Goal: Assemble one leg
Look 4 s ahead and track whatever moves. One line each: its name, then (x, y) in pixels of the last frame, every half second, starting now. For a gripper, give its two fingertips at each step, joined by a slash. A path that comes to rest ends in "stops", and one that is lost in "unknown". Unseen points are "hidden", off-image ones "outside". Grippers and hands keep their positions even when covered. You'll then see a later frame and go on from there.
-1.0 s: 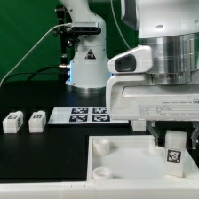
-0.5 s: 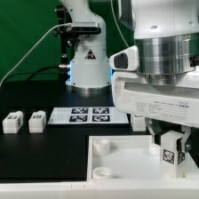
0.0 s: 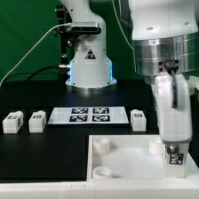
white table leg with tags: (175, 155) (174, 155) (173, 155) (173, 155) (173, 155) (173, 155) (173, 155) (172, 155) (171, 155)
gripper: (171, 141)/(172, 149) (174, 140)/(174, 151) (163, 139)/(188, 153) (152, 144)/(194, 150) (161, 145)/(186, 149) (166, 143)/(178, 150) (172, 142)/(172, 150) (170, 141)/(170, 150) (174, 132)/(177, 148)

